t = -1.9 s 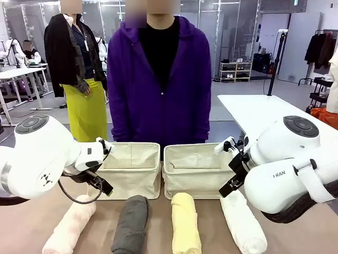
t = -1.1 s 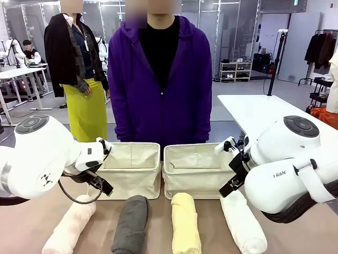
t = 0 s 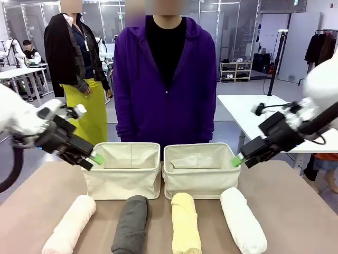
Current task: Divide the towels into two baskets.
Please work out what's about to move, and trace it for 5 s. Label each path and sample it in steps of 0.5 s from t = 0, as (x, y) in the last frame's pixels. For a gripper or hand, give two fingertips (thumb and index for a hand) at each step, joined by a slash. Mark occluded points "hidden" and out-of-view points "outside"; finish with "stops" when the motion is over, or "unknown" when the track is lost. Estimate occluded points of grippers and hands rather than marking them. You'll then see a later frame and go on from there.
hand on the left: outside outside outside outside outside (131, 133)/(131, 139) (129, 135)/(127, 143) (128, 137)/(124, 147) (124, 137)/(120, 148) stops
robot's left gripper: (103, 162)/(93, 167) (32, 139)/(36, 156) outside outside outside outside outside outside outside outside (36, 158)/(23, 174)
robot's right gripper: (247, 167)/(234, 164) (307, 157)/(308, 135) outside outside outside stops

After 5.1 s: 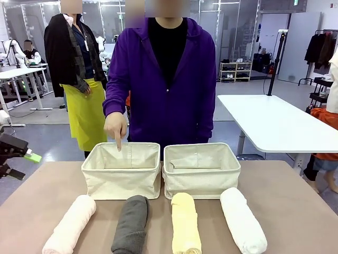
rolled pale pink towel: (70, 226) (70, 226) (70, 226) (70, 226) (72, 228) (67, 219) (61, 211) (55, 199) (59, 198) (80, 164) (111, 140)
robot's left gripper: (40, 161)/(25, 176) (61, 184)/(42, 192) (77, 198)/(56, 201) (87, 206)/(65, 208) (89, 218)/(73, 219) (85, 219)/(80, 219) (88, 209)/(78, 209) (86, 188)/(80, 183) (89, 188)/(83, 182) (101, 170)/(99, 162) (128, 146)/(130, 138)

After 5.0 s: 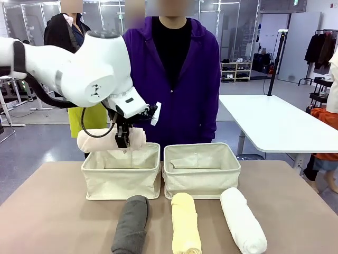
rolled pale pink towel: (111, 140) (115, 147) (116, 149) (120, 156) (123, 160) (129, 169) stops
robot's left gripper: (128, 146)/(130, 138) (130, 153)/(132, 145) (131, 153)/(133, 146) (133, 161)/(136, 154) (133, 165)/(138, 152) (133, 164)/(138, 149) (133, 164)/(139, 149) (133, 164)/(139, 149) (138, 147)/(138, 135) (105, 127)/(102, 127) (40, 141)/(44, 152)

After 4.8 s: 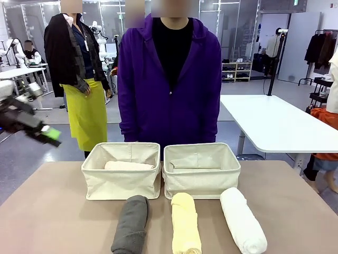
hand on the right: outside outside outside outside (193, 139)/(196, 146) (197, 138)/(205, 151) (198, 138)/(206, 152) (200, 138)/(207, 152) (197, 137)/(204, 151) (194, 137)/(201, 151) (193, 137)/(201, 151)
robot's left gripper: (63, 136)/(65, 142) (18, 146)/(27, 159) (16, 156)/(26, 168) stops
robot's right gripper: outside outside outside outside outside outside outside outside (329, 170)/(314, 150) (291, 194)/(270, 180) (271, 199)/(249, 191)

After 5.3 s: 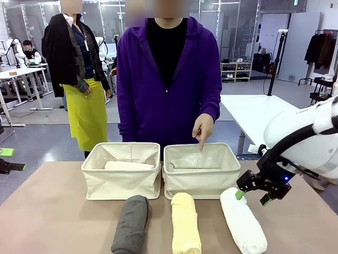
rolled white towel: (243, 221) (243, 222) (246, 217) (251, 210) (255, 204) (259, 196) (247, 182) (231, 166) (215, 151) (211, 148) (206, 155)
robot's right gripper: (262, 205)/(239, 199) (253, 215)/(229, 210) (240, 222)/(226, 220) (236, 221)/(228, 220) (245, 201)/(237, 204) (246, 193)/(241, 200) (245, 191)/(241, 198) (216, 159)/(218, 166) (203, 152)/(206, 157) (202, 152)/(205, 158) (198, 159)/(202, 164)

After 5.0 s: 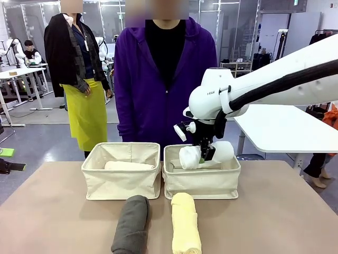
rolled white towel: (206, 155) (200, 156) (199, 162) (197, 169) stops
robot's right gripper: (198, 159)/(202, 164) (191, 157)/(196, 164) (189, 155)/(194, 165) (189, 153)/(195, 164) (189, 153)/(195, 164) (189, 153)/(195, 164) (185, 141)/(189, 152) (206, 138)/(204, 142) (264, 160)/(262, 151) (336, 182)/outside outside

